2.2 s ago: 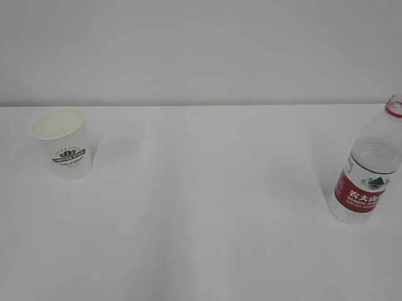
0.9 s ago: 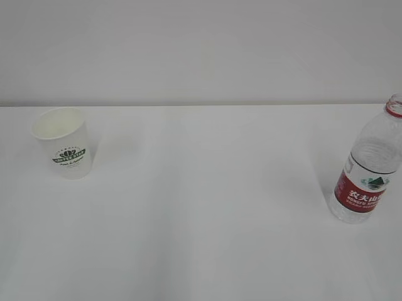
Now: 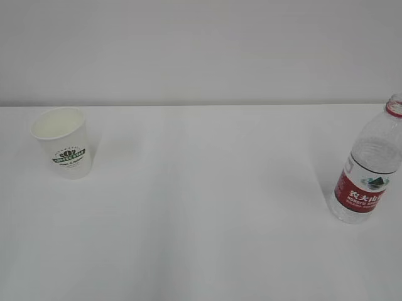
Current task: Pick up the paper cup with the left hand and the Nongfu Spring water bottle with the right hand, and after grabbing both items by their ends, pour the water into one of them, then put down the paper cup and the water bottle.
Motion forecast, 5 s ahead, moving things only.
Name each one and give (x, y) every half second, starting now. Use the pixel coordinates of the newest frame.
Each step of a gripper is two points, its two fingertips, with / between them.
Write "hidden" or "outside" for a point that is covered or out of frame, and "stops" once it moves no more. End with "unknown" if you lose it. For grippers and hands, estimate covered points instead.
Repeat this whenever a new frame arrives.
robot's left gripper: outside outside outside outside outside outside outside outside outside outside/(22, 202) outside/(25, 207)
robot's right gripper: outside outside outside outside outside outside (399, 82)/outside (395, 116)/outside (395, 170)/outside (383, 184)/outside (376, 188)/outside

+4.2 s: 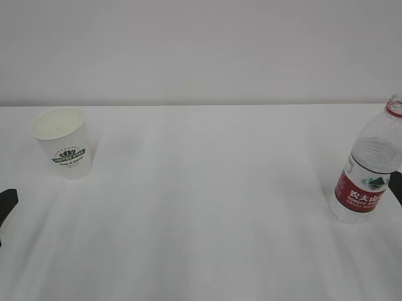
robot's left gripper: outside/(15, 192) outside/(24, 206) outside/(27, 213) (6, 212)/(32, 218) (8, 212)/(33, 219) (9, 213)/(34, 220) (13, 214)/(38, 221) (12, 213)/(47, 223) (11, 213)/(46, 221) stops
robot's right gripper: (392, 180)/outside (377, 184)/outside (371, 185)/outside (356, 188)/(393, 176) (355, 188)/(392, 176) (365, 183)/outside (372, 180)/outside (368, 181)/outside (367, 183)/outside (364, 204)/outside (358, 201)/(399, 194)

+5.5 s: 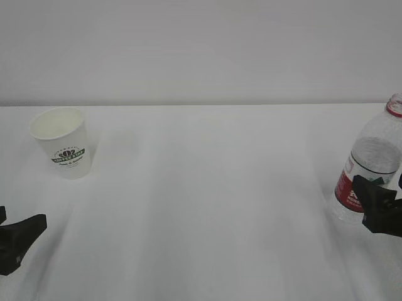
clear water bottle with red label: (369, 164) (369, 163) (369, 163) (368, 162) (368, 161) (368, 161) (368, 161) (370, 158) (375, 142) (376, 136) (375, 137)
robot's left gripper: (11, 213)/(44, 220) (11, 213)/(43, 220) (10, 213)/(43, 220) (10, 213)/(43, 220) (10, 213)/(42, 219) (10, 213)/(42, 219) (10, 213)/(42, 219) (10, 213)/(42, 219) (11, 196)/(44, 201) (8, 184)/(42, 191) (4, 156)/(36, 162)
robot's right gripper: (356, 184)/(398, 180) (354, 184)/(395, 181) (348, 176)/(388, 173) (349, 174)/(390, 169) (338, 176)/(377, 170) (334, 175)/(372, 171) (338, 175)/(368, 171) (340, 173)/(369, 170) (349, 147)/(380, 143) (347, 145)/(377, 141) (345, 145)/(376, 141)

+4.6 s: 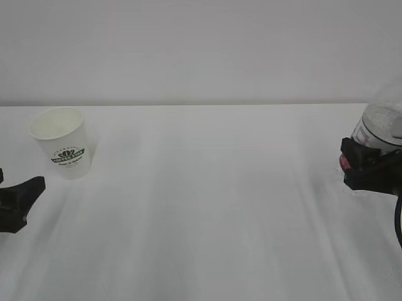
robot's left gripper: (7, 172)/(42, 179) (6, 156)/(36, 161) (23, 163)/(49, 169) (22, 160)/(48, 166) (20, 157)/(47, 163) (21, 162)/(49, 171) (26, 171)/(54, 179) (26, 158)/(57, 167) (48, 152)/(77, 162) (49, 152)/(78, 159) (58, 137)/(86, 146)

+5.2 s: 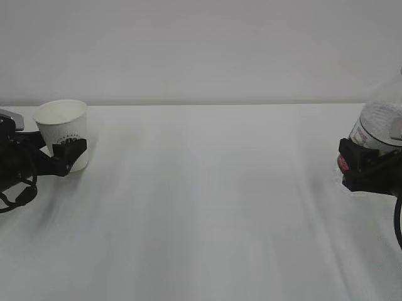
white paper cup: (64, 134) (69, 136) (87, 138) (93, 131) (134, 148) (176, 165) (195, 182) (207, 194) stops
clear water bottle with red label: (374, 137) (374, 137) (374, 137) (373, 137) (373, 136) (373, 136) (370, 135) (363, 134) (346, 134) (332, 122) (310, 111)
robot's left gripper: (58, 134)/(86, 142) (66, 137)/(89, 145) (85, 137)/(104, 150) (95, 130)/(109, 147) (126, 144)/(136, 164) (178, 169)/(185, 198) (205, 190)/(210, 225) stops
robot's right gripper: (343, 146)/(373, 141) (343, 146)/(373, 141) (343, 146)/(373, 141) (343, 146)/(373, 141) (342, 147)/(372, 141) (342, 147)/(372, 141) (341, 148)/(371, 142) (329, 152)/(357, 144) (312, 157)/(338, 145) (300, 143)/(324, 130) (282, 136)/(304, 119)

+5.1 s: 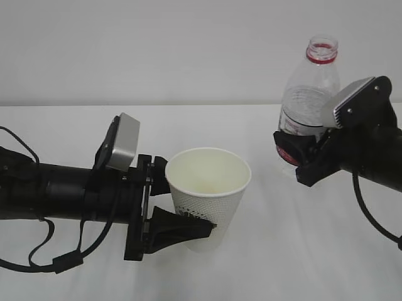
white paper cup: (207, 194) (207, 195) (219, 202) (225, 201) (225, 191) (224, 182) (224, 180) (224, 178) stops
clear water bottle with red label: (307, 110) (287, 102) (270, 105) (263, 96) (261, 84) (260, 75) (261, 71) (262, 67) (262, 66) (260, 72) (258, 78)
robot's left gripper: (206, 190)/(211, 226) (206, 191)/(211, 226) (219, 202)/(222, 241) (224, 187)/(230, 228) (224, 181)/(230, 220) (224, 179)/(230, 218) (223, 175)/(231, 213) (223, 175)/(231, 213) (223, 175)/(231, 213) (223, 175)/(231, 213) (222, 171)/(231, 208)
robot's right gripper: (276, 137)/(297, 120) (260, 132)/(279, 112) (244, 136)/(261, 114) (239, 123)/(255, 98) (237, 108)/(253, 81) (241, 106)/(258, 80) (239, 100)/(254, 72) (247, 92)/(263, 62) (248, 91)/(264, 62) (248, 101)/(260, 71) (247, 93)/(259, 63)

